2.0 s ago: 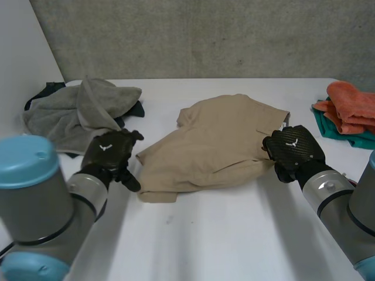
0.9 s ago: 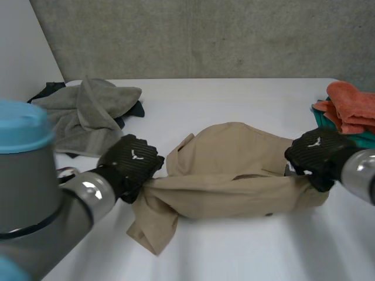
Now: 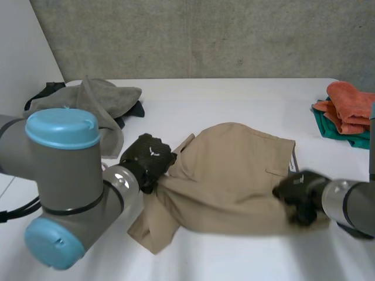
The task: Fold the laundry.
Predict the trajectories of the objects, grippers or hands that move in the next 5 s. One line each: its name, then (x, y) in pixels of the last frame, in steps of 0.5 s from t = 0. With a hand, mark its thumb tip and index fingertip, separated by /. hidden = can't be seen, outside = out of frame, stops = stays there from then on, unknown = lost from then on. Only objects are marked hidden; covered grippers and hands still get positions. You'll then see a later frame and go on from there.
tan shorts: (226, 185) (214, 12) (220, 119) (226, 201) (230, 180) (234, 159) (252, 162) (232, 170) stops
left robot hand: (155, 186)/(173, 163) outside outside (151, 261)/(166, 240) (158, 197)/(175, 161) (166, 132)/(184, 81) (169, 129)/(189, 73) (162, 126)/(184, 67) (219, 159)/(240, 109) (218, 136)/(249, 79) (232, 134)/(276, 70)
right robot hand: (294, 219)/(277, 196) outside outside (315, 241)/(291, 220) (311, 222)/(291, 188) (306, 203)/(290, 157) (343, 177)/(334, 157) (198, 188)/(179, 162) (269, 164)/(257, 116) (264, 190)/(243, 138) (251, 208)/(226, 158)

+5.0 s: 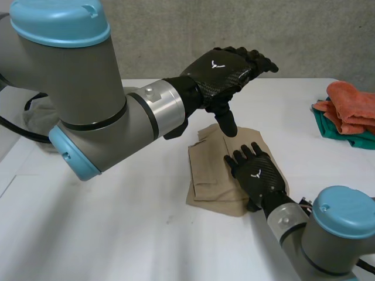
tan shorts: (234, 172) (255, 116) (326, 106) (353, 104) stops
gray towel: (81, 118) (81, 118) (81, 118) (81, 118) (81, 118) (84, 117) (146, 112) (187, 153) (193, 164) stops
left robot hand: (232, 134)/(276, 70) (230, 123)/(277, 55) (227, 117)/(271, 46) (218, 86)/(256, 24) (160, 46)/(182, 0) (91, 105)/(101, 73) (174, 92)/(185, 60) (195, 111)/(211, 55) (104, 146)/(124, 109) (87, 159)/(107, 130) (92, 153)/(107, 132)
right robot hand: (251, 208)/(226, 158) (268, 117)/(262, 89) outside outside outside (299, 181)/(272, 132) (309, 171)/(286, 118) (323, 174)/(304, 118) (272, 234)/(244, 182) (259, 240)/(235, 196) (261, 236)/(238, 194)

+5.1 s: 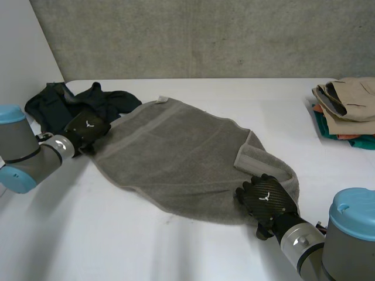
gray towel: (193, 164) (198, 171) (203, 178) (207, 183) (212, 180) (216, 178) (214, 87) (211, 93) (216, 139) (220, 150) (221, 167)
left robot hand: (93, 151)/(107, 132) (101, 159)/(113, 141) (110, 168)/(120, 150) (115, 174)/(124, 157) (105, 174)/(114, 155) (95, 174)/(105, 154) outside (110, 145)/(118, 125) (107, 140)/(113, 123) (103, 150)/(109, 134) (99, 174)/(107, 154)
right robot hand: (261, 235)/(238, 194) (278, 206)/(260, 176) (295, 178)/(282, 159) (312, 155)/(302, 145) (326, 159)/(312, 148) (340, 162)/(323, 151) outside (282, 156)/(268, 139) (305, 165)/(293, 129) (326, 177)/(312, 135) (334, 187)/(317, 155)

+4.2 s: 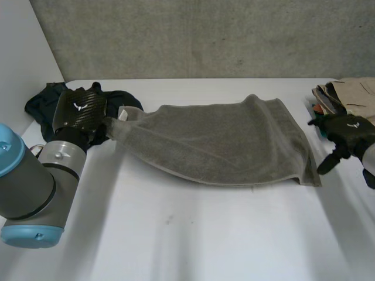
gray towel: (220, 140) (221, 157) (222, 174) (223, 184) (226, 172) (226, 172) (225, 170) (228, 168) (230, 170) (227, 174) (234, 179)
left robot hand: (105, 136)/(110, 122) (101, 160)/(108, 142) (97, 183)/(106, 162) (98, 192)/(109, 169) (118, 140)/(127, 120) (122, 156)/(142, 119) (115, 130)/(130, 84) (118, 131)/(135, 76) (131, 138)/(151, 81) (143, 130)/(164, 69) (163, 140)/(188, 79)
right robot hand: (321, 172)/(309, 123) (329, 181)/(314, 143) (338, 191)/(319, 164) (341, 190)/(320, 170) (321, 148)/(308, 123) (316, 168)/(291, 125) (319, 145)/(306, 104) (346, 162)/(337, 133) (325, 178)/(310, 150) (268, 176)/(245, 132) (294, 183)/(283, 161)

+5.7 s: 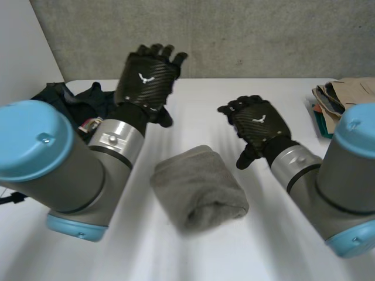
gray towel: (199, 189) (202, 190) (205, 190) (203, 183) (201, 175) (226, 157) (293, 126) (360, 95) (359, 104) stops
left robot hand: (168, 124)/(185, 56) (173, 141)/(189, 76) (178, 158)/(193, 96) (193, 153)/(218, 90) (210, 143)/(249, 77) (220, 133)/(268, 64) (222, 125)/(271, 51) (224, 117)/(274, 37) (162, 49)/(201, 16) (92, 71)/(112, 52) (75, 114)/(82, 93)
right robot hand: (240, 166)/(220, 109) (242, 177)/(219, 123) (243, 189)/(218, 137) (234, 183)/(211, 140) (223, 173)/(204, 141) (216, 167)/(199, 141) outside outside outside (289, 178)/(262, 128) (289, 189)/(262, 139)

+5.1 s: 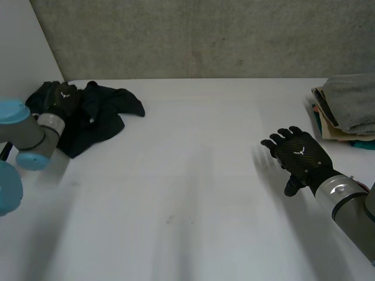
dark navy shorts: (83, 116) (129, 140) (159, 179) (160, 177) (165, 171) (176, 165) (188, 159) (196, 154) (201, 156) (206, 163) (206, 165)
left robot hand: (75, 112)/(81, 95) (202, 97)/(212, 70) (154, 125)/(182, 73) (73, 142)/(92, 107) (84, 138)/(94, 122) (90, 148)/(100, 125) (97, 158)/(106, 128) (106, 173)/(116, 142) (119, 189)/(132, 159) (130, 209)/(146, 174) (136, 230)/(151, 201)
right robot hand: (288, 193)/(262, 142) (302, 181)/(279, 128) (298, 182)/(277, 130) (248, 189)/(229, 150) (250, 169)/(238, 145) (242, 187)/(231, 162) (234, 204)/(224, 180) (234, 211)/(223, 184) (257, 200)/(242, 170) (277, 195)/(262, 167) (272, 200)/(261, 173)

